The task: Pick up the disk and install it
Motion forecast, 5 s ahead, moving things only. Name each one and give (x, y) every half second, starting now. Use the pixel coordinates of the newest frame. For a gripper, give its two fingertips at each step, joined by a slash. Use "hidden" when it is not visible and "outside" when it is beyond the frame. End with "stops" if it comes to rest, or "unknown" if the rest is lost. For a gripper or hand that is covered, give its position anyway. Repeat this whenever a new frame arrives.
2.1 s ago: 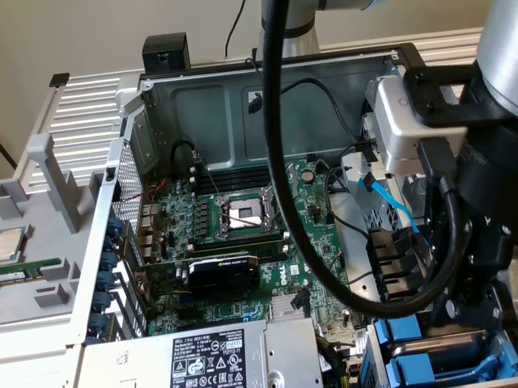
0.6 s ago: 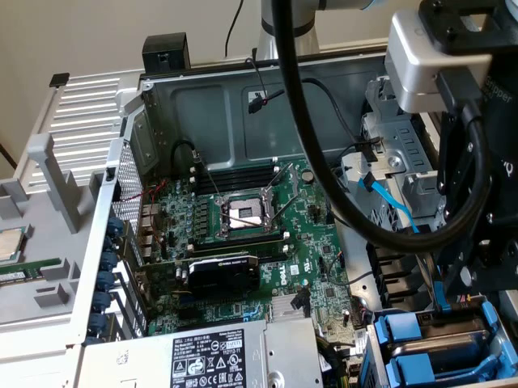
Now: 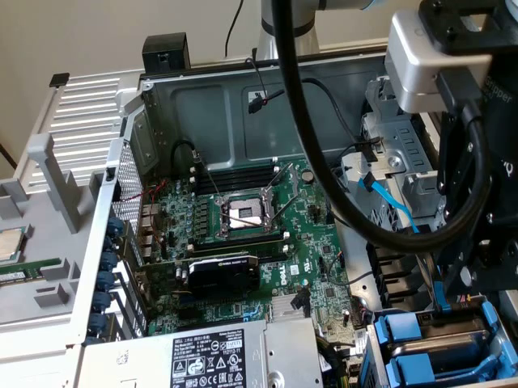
black two-finger gripper: (431, 244)/(453, 294) (435, 257)/(448, 284) (438, 265)/(445, 278) (439, 271)/(443, 276) (439, 274)/(444, 279) (440, 276)/(445, 281) (441, 277)/(446, 282) stops

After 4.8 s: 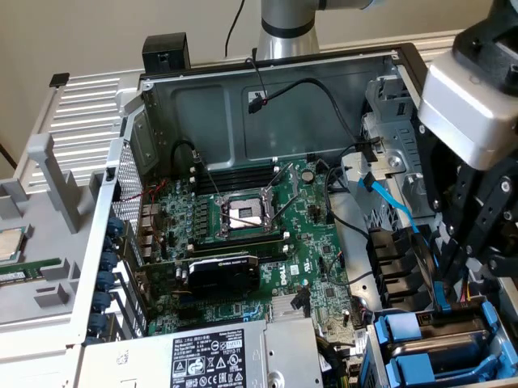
black two-finger gripper: (443, 280)/(449, 284) (443, 280)/(450, 284) (443, 280)/(450, 284) (443, 281)/(450, 285) (443, 281)/(450, 285) (443, 280)/(451, 283) (442, 276)/(450, 280) (437, 270)/(445, 273) (437, 267)/(445, 271) stops

